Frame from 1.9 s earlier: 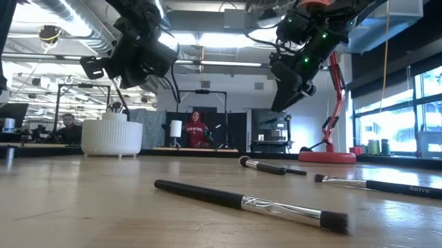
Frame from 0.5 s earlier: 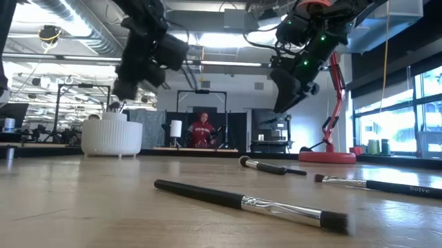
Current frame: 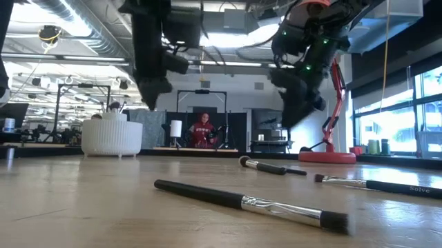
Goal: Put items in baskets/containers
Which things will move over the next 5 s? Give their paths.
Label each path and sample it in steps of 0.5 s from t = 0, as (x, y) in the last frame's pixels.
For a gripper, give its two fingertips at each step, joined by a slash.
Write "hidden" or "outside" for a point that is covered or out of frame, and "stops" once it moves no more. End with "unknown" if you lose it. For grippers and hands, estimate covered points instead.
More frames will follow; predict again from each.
fan makeup brush: hidden hidden hidden hidden hidden (399, 167) (227, 103) (179, 94) (131, 85) (127, 113) (128, 125)
robot's left gripper: (151, 108)/(152, 110) (211, 118)/(213, 118) (201, 129)/(203, 129) (201, 132)/(203, 132) (200, 132)/(203, 132) (188, 138)/(190, 139) (145, 37)/(146, 36) (117, 30)/(117, 30) (113, 32)/(113, 32) (112, 34)/(112, 34) (110, 37)/(112, 37)
robot's right gripper: (284, 129)/(289, 130) (384, 136)/(389, 135) outside outside outside (350, 161)/(350, 161) (209, 84)/(209, 85) (159, 68)/(159, 68) (144, 60)/(144, 60) (139, 80)/(143, 81) (143, 64)/(152, 65)

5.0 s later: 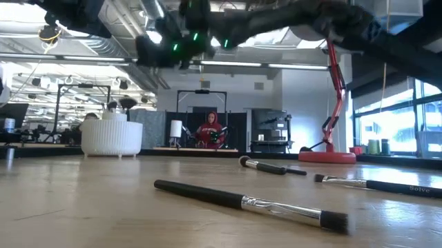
thick round-headed makeup brush: (262, 166) (262, 166) (262, 166) (262, 166) (263, 166) (254, 157) (233, 136) (211, 114) (157, 76) (127, 71) (121, 93)
thin fine-tipped makeup brush: (282, 169) (282, 169) (282, 169) (282, 169) (282, 169) (287, 169) (299, 168) (311, 167) (321, 167) stops
robot's left gripper: (110, 37)/(112, 37) (117, 42)/(119, 42) (167, 53)/(168, 53) (245, 101)/(245, 102) (257, 154)/(249, 159) (238, 162)/(231, 166) (229, 159)/(229, 159) (199, 99)/(198, 99) (144, 61)/(144, 61) (116, 53)/(116, 53) (104, 72)/(104, 72)
robot's right gripper: (143, 64)/(152, 65) (162, 69)/(165, 71) (223, 50)/(224, 53) (264, 36)/(265, 38) (292, 53)/(293, 54) (303, 57)/(304, 58) stops

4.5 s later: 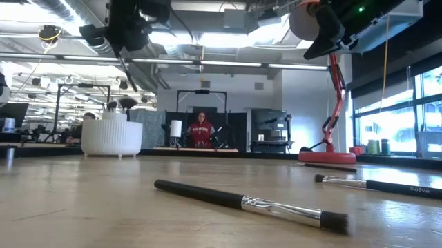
thick round-headed makeup brush: (127, 71) (121, 93) (114, 115) (112, 123) stops
thin fine-tipped makeup brush: (324, 167) (324, 167) (324, 167) (324, 167) (324, 167) (324, 167) (327, 166) (316, 157) (278, 137) (241, 117) (210, 104)
robot's left gripper: (116, 53)/(116, 53) (104, 72)/(104, 72) (108, 76)/(105, 77) (125, 73)/(120, 77) (137, 58)/(139, 61) (169, 67)/(173, 68) (190, 107)/(194, 108) (194, 128)/(198, 130) (185, 105)/(189, 105) (192, 99)/(196, 95) (216, 91)/(222, 86)
robot's right gripper: (305, 57)/(306, 58) (303, 56)/(305, 56) (303, 55)/(304, 55) (299, 71)/(300, 72) (290, 103)/(297, 105) (289, 155)/(298, 155) (291, 168)/(298, 168) (277, 166)/(278, 166) (219, 109)/(219, 109) (210, 87)/(210, 87) (206, 71)/(206, 71)

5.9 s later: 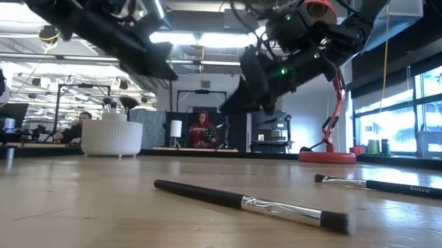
thin fine-tipped makeup brush: (171, 101) (142, 104) (113, 106) (112, 123) stops
angled Solve makeup brush: (383, 186) (383, 186) (383, 186) (383, 186) (383, 186) (383, 186) (382, 185) (382, 185) (276, 119) (256, 102) (255, 102)
robot's left gripper: (177, 79)/(177, 79) (130, 73)/(131, 74) (118, 88)/(120, 88) (115, 88)/(122, 89) (131, 83)/(140, 81) (166, 72)/(170, 66) (180, 95)/(185, 92) (188, 103)/(194, 100) (206, 87)/(209, 80) (220, 73)/(216, 65) (218, 79)/(216, 74)
robot's right gripper: (220, 111)/(224, 114) (224, 117)/(228, 119) (224, 117)/(228, 120) (244, 142)/(246, 146) (279, 138)/(280, 145) (316, 146)/(316, 152) (347, 207)/(344, 210) (329, 210)/(328, 210) (240, 97)/(240, 98) (222, 77)/(223, 78) (222, 77)/(222, 78)

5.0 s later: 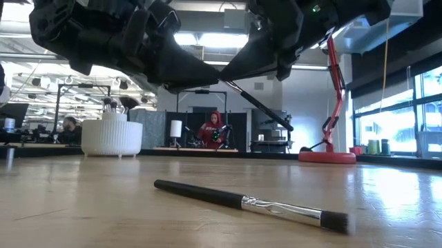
angled Solve makeup brush: (255, 102) (234, 126) (211, 148) (188, 169) (186, 169) (186, 169) (187, 169) (198, 169) (147, 101) (133, 83) (104, 93)
robot's left gripper: (218, 79)/(216, 74) (217, 81)/(217, 81) (216, 86)/(216, 86) (154, 167)/(152, 166) (145, 171)/(141, 167) (145, 168)/(141, 164) (140, 167)/(137, 165) (149, 181)/(149, 181) (120, 94)/(120, 94) (107, 66)/(107, 66) (85, 72)/(85, 72)
robot's right gripper: (222, 77)/(222, 78) (221, 78)/(222, 79) (226, 84)/(226, 84) (265, 127)/(268, 126) (265, 128)/(268, 127) (265, 129)/(269, 128) (265, 129)/(269, 128) (266, 129)/(269, 129) (267, 130)/(270, 129) (270, 132)/(273, 131) (271, 133)/(274, 132)

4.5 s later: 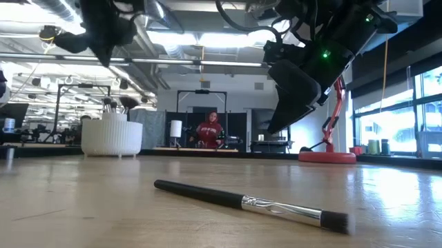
angled Solve makeup brush: (133, 83) (104, 93) (107, 106) (109, 119) (110, 122) (110, 122) (110, 122) (110, 122) (110, 122) hidden hidden
flat-topped makeup brush: (251, 204) (251, 204) (251, 204) (251, 204) (251, 204) (251, 204) (251, 204) (251, 204) (251, 204) (250, 205) (212, 191)
robot's left gripper: (107, 66)/(107, 66) (85, 72)/(85, 72) (88, 72)/(87, 72) (121, 74)/(118, 76) (176, 86)/(173, 84) (208, 138)/(199, 140) (211, 156)/(190, 157) (221, 129)/(201, 130) (250, 115)/(235, 116) (231, 219)/(214, 235) (232, 167)/(230, 170)
robot's right gripper: (270, 132)/(273, 131) (271, 133)/(274, 132) (272, 133)/(274, 132) (279, 141)/(282, 140) (296, 160)/(299, 158) (294, 160)/(296, 159) (286, 157)/(288, 156) (284, 154)/(287, 153) (294, 155)/(297, 155) (305, 154)/(308, 155) (321, 156)/(324, 157)

